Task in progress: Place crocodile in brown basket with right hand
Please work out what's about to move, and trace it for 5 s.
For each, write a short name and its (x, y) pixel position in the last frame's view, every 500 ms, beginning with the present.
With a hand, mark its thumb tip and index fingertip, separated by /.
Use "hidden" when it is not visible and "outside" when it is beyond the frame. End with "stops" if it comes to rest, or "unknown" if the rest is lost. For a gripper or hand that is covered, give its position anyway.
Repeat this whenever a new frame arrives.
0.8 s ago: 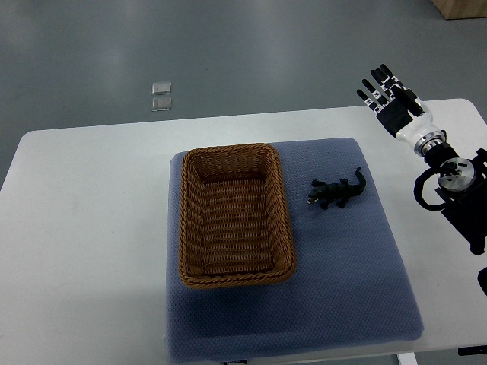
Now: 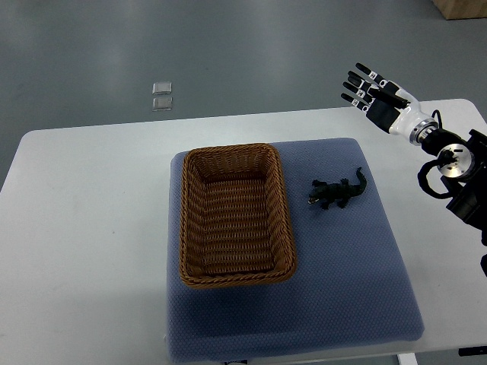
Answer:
dark green toy crocodile: (337, 191) (337, 191) (337, 191) (337, 191) (337, 191) (337, 191) (336, 192) (333, 192) (329, 184) (328, 157) (301, 142)
right robot hand: (370, 91)/(358, 65) (337, 113)/(322, 73) (339, 160)/(308, 120) (353, 200)/(312, 162) (359, 207)/(324, 169) (361, 206)/(330, 174) (356, 204)/(329, 179) (351, 203)/(327, 182) (349, 194)/(327, 173) (349, 167)/(327, 146) (324, 152)/(300, 129)

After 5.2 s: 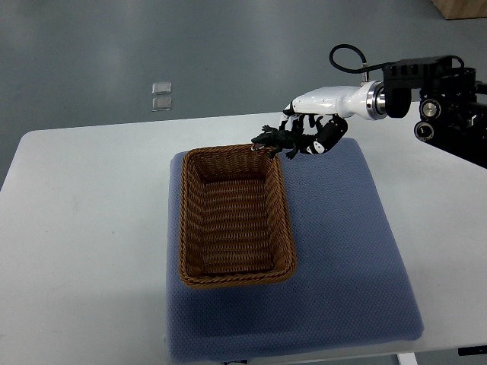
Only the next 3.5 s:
dark green toy crocodile: (282, 140) (236, 170) (219, 191) (224, 201) (228, 211) (230, 215) stops
right robot hand: (307, 151)/(282, 127) (263, 179)/(235, 156) (245, 194)/(214, 167) (243, 187)/(209, 156) (242, 181)/(204, 145) (269, 157)/(237, 121) (315, 120)/(295, 87) (361, 84)/(353, 53)

